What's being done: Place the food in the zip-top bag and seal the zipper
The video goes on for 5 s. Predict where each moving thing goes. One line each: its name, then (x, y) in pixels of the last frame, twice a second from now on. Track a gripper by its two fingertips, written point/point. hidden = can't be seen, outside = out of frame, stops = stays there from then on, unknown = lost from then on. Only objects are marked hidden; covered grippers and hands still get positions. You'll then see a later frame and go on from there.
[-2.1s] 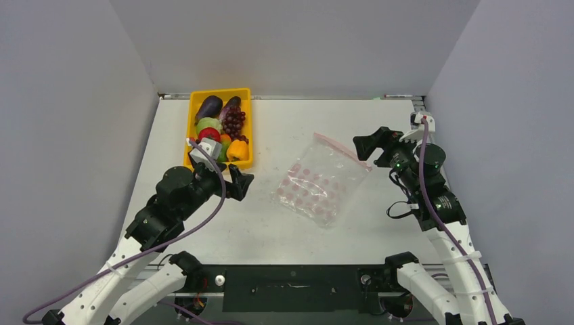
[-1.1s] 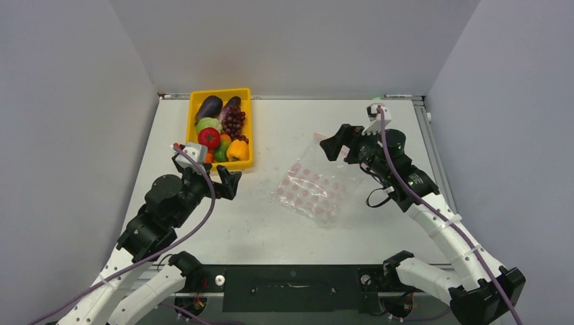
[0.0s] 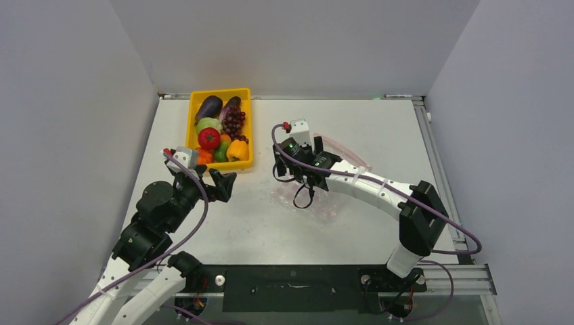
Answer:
robot's right gripper: (285, 164)/(311, 160) (305, 157)/(329, 158) (312, 159)/(335, 164) (310, 165)/(332, 168) (309, 169)/(331, 173) (319, 172)/(322, 172) (321, 174)/(321, 174) (315, 168)/(315, 168) (312, 167)/(331, 168) (322, 178)/(349, 183) (327, 198)/(351, 204)

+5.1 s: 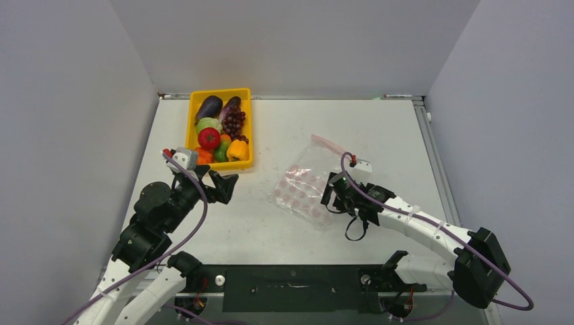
clear zip-top bag with pink dots: (317, 182) (317, 182) (317, 182) (317, 182) (318, 182) (317, 182) (313, 182) (304, 182) (294, 195) (292, 215) (292, 227)
robot's left gripper: (210, 166)/(236, 174) (211, 166)/(237, 173) (211, 166)/(237, 173) (211, 166)/(237, 173) (211, 166)/(237, 173) (211, 166)/(237, 173) (207, 165)/(234, 171) (203, 165)/(230, 171) (203, 169)/(230, 177) (218, 183)/(240, 198) (230, 198)/(246, 217)
robot's right gripper: (326, 198)/(349, 205) (323, 195)/(345, 204) (325, 194)/(347, 205) (331, 195)/(337, 198) (335, 193)/(335, 193) (335, 187)/(336, 187) (328, 184)/(328, 184) (323, 185)/(323, 185) (317, 192)/(317, 192) (326, 210)/(326, 210) (327, 219)/(327, 219)

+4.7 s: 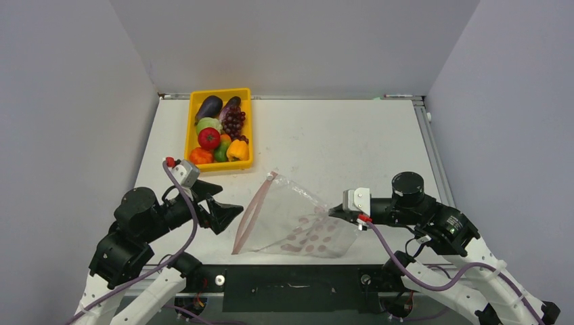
clear zip-top bag with pink dots: (292, 221) (292, 230) (291, 229) (290, 228) (288, 226) (284, 216) (265, 196) (238, 176) (215, 162) (184, 155) (168, 161)
robot's left gripper: (223, 188)/(242, 206) (234, 203)/(248, 223) (239, 211)/(247, 228) (245, 221)/(248, 228) (249, 225)/(249, 225) (247, 215)/(247, 215) (240, 202)/(240, 202) (218, 183)/(218, 183) (189, 168)/(189, 168) (164, 160)/(164, 160) (149, 166)/(149, 166)
robot's right gripper: (328, 214)/(328, 214) (328, 219)/(327, 219) (328, 219)/(328, 219) (327, 217)/(326, 217) (325, 216)/(325, 216) (323, 211)/(323, 202) (327, 185)/(335, 168) (317, 170)/(333, 153) (291, 175)/(305, 161) (265, 163)/(281, 154) (249, 153)/(266, 148)

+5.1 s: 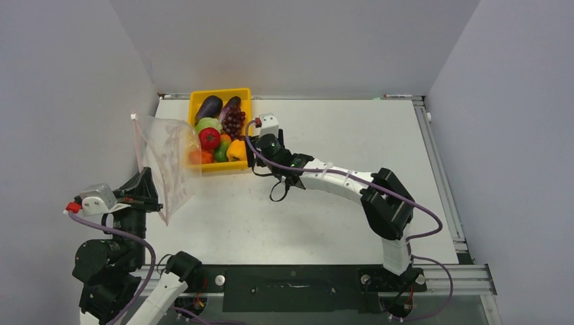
clear zip-top bag with pink dots: (166, 162) (161, 165) (158, 168) (160, 168) (161, 168) (162, 168) (165, 167) (170, 164) (179, 163) (191, 162) (202, 162)
yellow tray of toy produce: (221, 129) (221, 129) (221, 130) (221, 131) (221, 132) (233, 135) (260, 139) (286, 152) (307, 160) (313, 160) (316, 159)
red tomato: (209, 138) (209, 138) (209, 139) (210, 140) (211, 142) (224, 145) (252, 148) (278, 163) (300, 171) (305, 170) (307, 169)
robot's left gripper: (147, 167)/(147, 167) (144, 173)/(144, 173) (146, 173)/(146, 173) (146, 173)/(146, 173) (146, 173)/(146, 173) (147, 173)/(147, 173) (148, 173)/(148, 173) (154, 170)/(154, 170) (161, 167)/(161, 167) (175, 162)/(175, 162) (185, 160)/(185, 160)
robot's right gripper: (248, 153)/(264, 148) (242, 150)/(256, 148) (243, 150)/(254, 149) (246, 152)/(254, 151) (250, 151)/(252, 151) (265, 154)/(267, 154) (293, 161)/(295, 161) (320, 177)/(322, 177) (343, 187)/(345, 187) (347, 187)/(356, 187) (347, 176)/(362, 177)

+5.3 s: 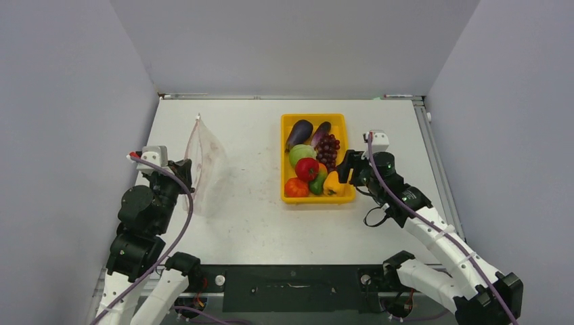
clear zip-top bag with pink dots: (206, 164) (208, 175) (210, 184) (220, 186) (222, 187) (222, 187) (220, 190) stops
robot's left gripper: (189, 159)/(189, 159) (199, 165)/(199, 165) (218, 175)/(218, 175) (225, 177)/(225, 177) (229, 177)/(229, 177) (231, 177)/(231, 177) (227, 174)/(230, 175) (225, 179)/(229, 180) (222, 183)/(224, 183) (218, 182)/(218, 182) (214, 180)/(214, 180)
robot's right gripper: (337, 168)/(352, 167) (299, 174)/(311, 170) (262, 189)/(275, 183) (247, 183)/(260, 180) (238, 184)/(249, 182) (237, 184)/(238, 184) (235, 188)/(235, 187) (234, 191)/(235, 191) (236, 188)/(237, 188) (238, 186)/(239, 186) (251, 185)/(251, 185)

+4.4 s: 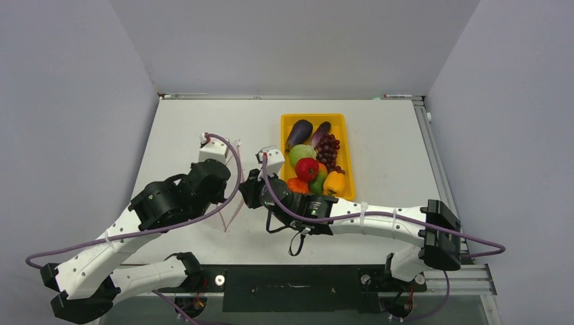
clear zip-top bag with pink dots: (217, 189) (217, 190) (218, 190) (219, 188) (215, 186) (211, 183) (208, 181) stops
robot's right gripper: (238, 186)/(238, 186) (249, 185)/(249, 185) (258, 189)/(258, 189) (259, 186)/(259, 186) (256, 185)/(259, 184) (253, 177)/(265, 174) (274, 161)/(296, 157) (300, 162)/(324, 160) (306, 167)/(328, 163) (302, 168)/(322, 164) (296, 166)/(316, 162)

